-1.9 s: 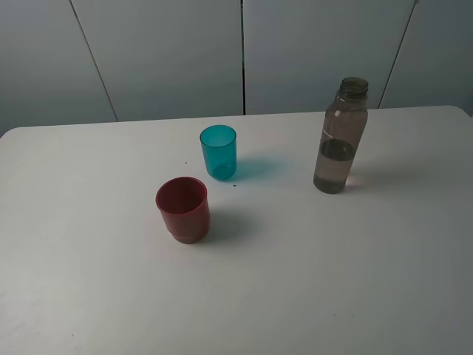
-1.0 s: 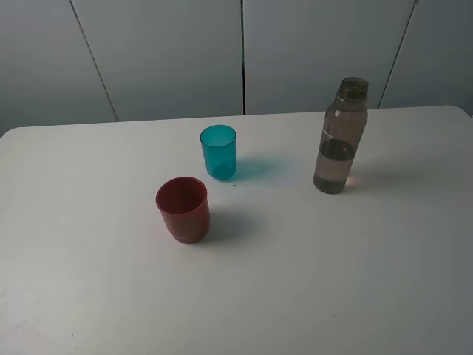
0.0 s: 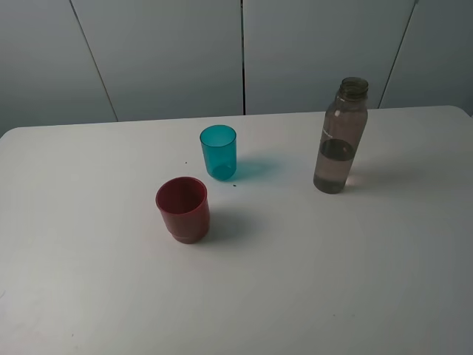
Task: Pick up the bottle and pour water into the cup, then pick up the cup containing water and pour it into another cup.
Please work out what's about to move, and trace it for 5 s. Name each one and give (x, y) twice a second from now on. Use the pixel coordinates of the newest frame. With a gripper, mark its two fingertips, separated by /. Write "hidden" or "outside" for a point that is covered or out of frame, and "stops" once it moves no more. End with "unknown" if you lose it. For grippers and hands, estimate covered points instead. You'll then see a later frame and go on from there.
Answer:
smoky transparent bottle: (340, 138) (340, 138) (340, 138) (340, 138) (340, 138) (340, 138) (340, 138) (340, 138) (339, 138) (338, 138) (338, 118)
black robot gripper: outside outside (405, 74)/(455, 65) (367, 123)/(423, 110) (334, 149)/(394, 137) (326, 141)/(369, 134) (317, 133)/(353, 127) (307, 132)/(344, 124) (310, 132)/(343, 125) (313, 133)/(343, 126) (310, 119)/(341, 111)

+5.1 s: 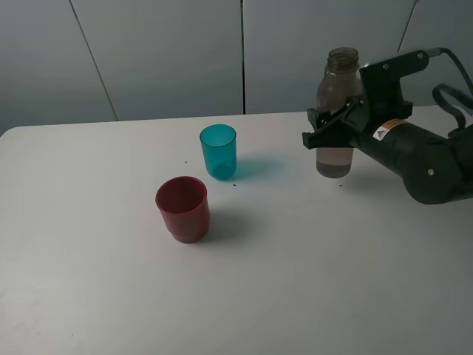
smoky transparent bottle: (338, 114) (321, 100) (313, 93) (298, 104) (269, 104) (267, 98) (270, 93) (271, 87) (274, 85) stops
black robot gripper: (310, 116)/(341, 109) (292, 108)/(324, 97) (285, 105)/(314, 91) (274, 117)/(299, 99) (251, 121)/(271, 95) (254, 118)/(266, 82) (258, 116)/(265, 75) (262, 112)/(264, 71) (266, 111)/(267, 69) stops

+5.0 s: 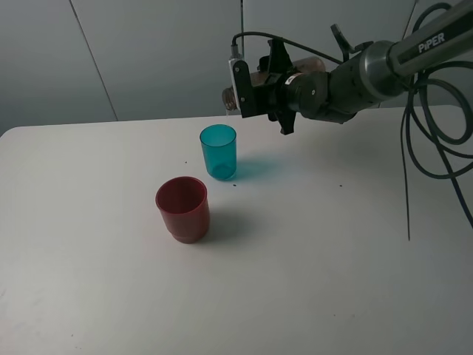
smoky transparent bottle: (275, 84) (272, 83) (271, 79) (271, 75) (269, 70) (267, 64) (265, 63) (263, 64) (270, 71) (277, 78) (289, 84)
black robot gripper: (269, 112)/(265, 68) (268, 112)/(260, 68) (270, 108)/(257, 64) (272, 104)/(254, 61) (272, 100)/(251, 57) (272, 96)/(249, 54) (270, 95)/(245, 54) (268, 94)/(245, 56) (266, 94)/(259, 63) (263, 95)/(274, 70) (268, 93)/(291, 77)

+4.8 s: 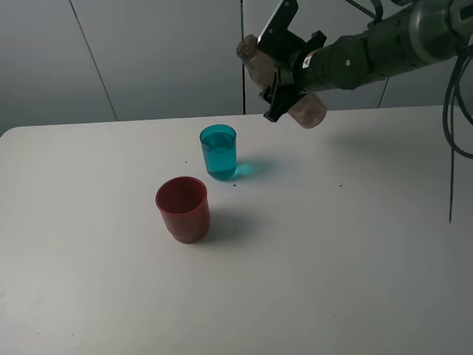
smoky transparent bottle: (282, 82) (299, 86) (314, 92) (316, 105) (316, 111) stops
black robot gripper: (262, 95)/(283, 75) (277, 91)/(303, 80) (289, 91)/(319, 87) (293, 101)/(322, 98) (292, 102)/(324, 98) (292, 79)/(329, 74) (292, 65)/(328, 57) (268, 94)/(311, 75) (241, 140)/(284, 107) (231, 160)/(270, 126) (214, 164)/(250, 131)

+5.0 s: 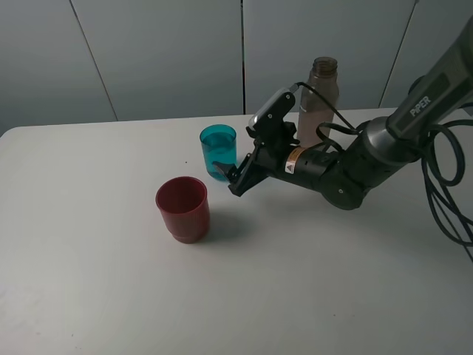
teal transparent cup: (219, 152) (219, 152) (219, 152) (219, 152) (218, 151) (218, 150) (219, 140) (220, 128) (219, 121) (212, 129) (204, 137)
black robot gripper: (213, 164)/(248, 131) (202, 167)/(237, 135) (199, 169)/(233, 136) (198, 167)/(231, 137) (198, 165)/(230, 138) (197, 162)/(229, 139) (199, 156)/(230, 131) (202, 148)/(231, 122) (203, 144)/(231, 116) (198, 152)/(225, 121) (194, 161)/(219, 126)

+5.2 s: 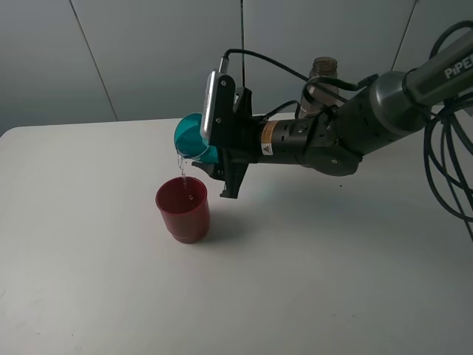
teal transparent cup: (202, 140) (201, 142) (200, 142) (200, 138) (200, 134) (199, 135) (196, 137) (195, 138) (194, 138) (192, 139) (185, 144)
black robot gripper: (192, 163)/(217, 128) (194, 164)/(215, 128) (196, 163)/(212, 126) (197, 160)/(210, 122) (199, 155)/(208, 117) (201, 155)/(204, 116) (202, 156)/(199, 115) (204, 157)/(195, 115) (206, 156)/(190, 115) (206, 155)/(184, 117) (201, 156)/(168, 120)

